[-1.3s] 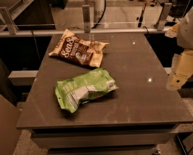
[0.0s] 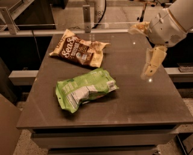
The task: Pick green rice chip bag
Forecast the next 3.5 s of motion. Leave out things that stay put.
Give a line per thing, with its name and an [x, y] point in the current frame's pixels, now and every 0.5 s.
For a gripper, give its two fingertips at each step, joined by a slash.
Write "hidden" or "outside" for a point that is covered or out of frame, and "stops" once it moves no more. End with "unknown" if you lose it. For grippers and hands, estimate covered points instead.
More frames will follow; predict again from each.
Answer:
green rice chip bag: [85, 89] [85, 89] [85, 89] [85, 89] [84, 89] [83, 88] [83, 84] [83, 79]
robot gripper: [129, 31]/[144, 77] [118, 35]/[134, 80] [108, 40]/[125, 82] [91, 51]/[108, 91] [79, 64]/[97, 98] [74, 71]/[90, 100] [74, 68]/[88, 94] [75, 64]/[86, 87]

